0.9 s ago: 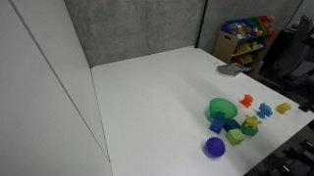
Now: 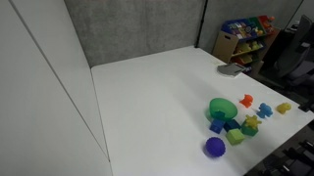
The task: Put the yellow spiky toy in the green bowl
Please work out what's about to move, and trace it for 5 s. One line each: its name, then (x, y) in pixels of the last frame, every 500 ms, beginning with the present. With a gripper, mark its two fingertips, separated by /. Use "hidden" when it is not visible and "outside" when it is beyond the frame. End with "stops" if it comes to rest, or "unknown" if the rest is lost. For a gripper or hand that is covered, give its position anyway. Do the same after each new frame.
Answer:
gripper: (303, 45)/(299, 53) (283, 66)/(277, 74) (272, 87)/(266, 95) (267, 99)/(260, 109) (266, 103)/(261, 113) (263, 111)/(258, 121) (259, 118)/(257, 124) (257, 119)/(257, 119) (258, 118)/(256, 121) (260, 112)/(256, 122) (258, 116)/(256, 121)

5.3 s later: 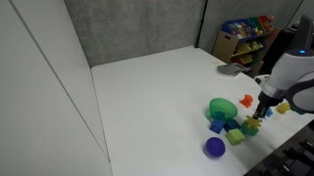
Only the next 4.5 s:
yellow spiky toy: (254, 122) (256, 124) (250, 112) (238, 99) (230, 100) (223, 107) stops
gripper: (256, 117)/(256, 119) (259, 119)/(258, 121) (253, 107)/(252, 109) (242, 94)/(241, 95) (233, 96)/(233, 97) (235, 92)/(230, 99) (248, 85)/(240, 92) (277, 75)/(269, 83) outside/(305, 66) unknown

